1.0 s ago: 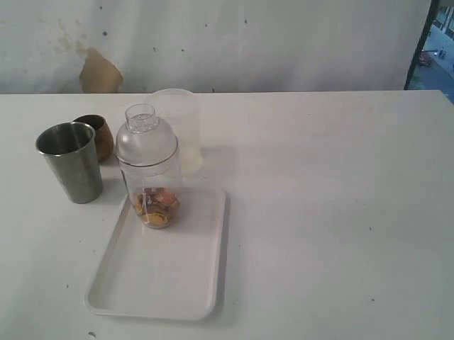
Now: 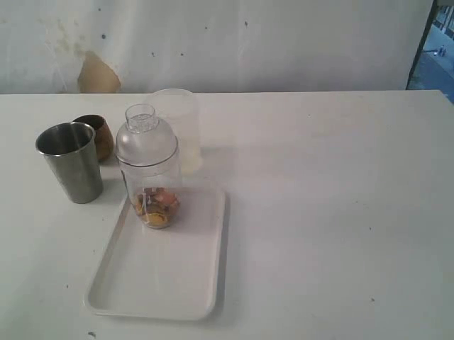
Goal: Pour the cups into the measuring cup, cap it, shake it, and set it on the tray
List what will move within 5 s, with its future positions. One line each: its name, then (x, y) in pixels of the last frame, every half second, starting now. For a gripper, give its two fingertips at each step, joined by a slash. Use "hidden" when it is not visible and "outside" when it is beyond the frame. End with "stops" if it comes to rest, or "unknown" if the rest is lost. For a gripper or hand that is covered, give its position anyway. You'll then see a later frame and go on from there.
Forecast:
robot's right gripper: outside outside outside (453, 269)/outside outside outside outside outside stops

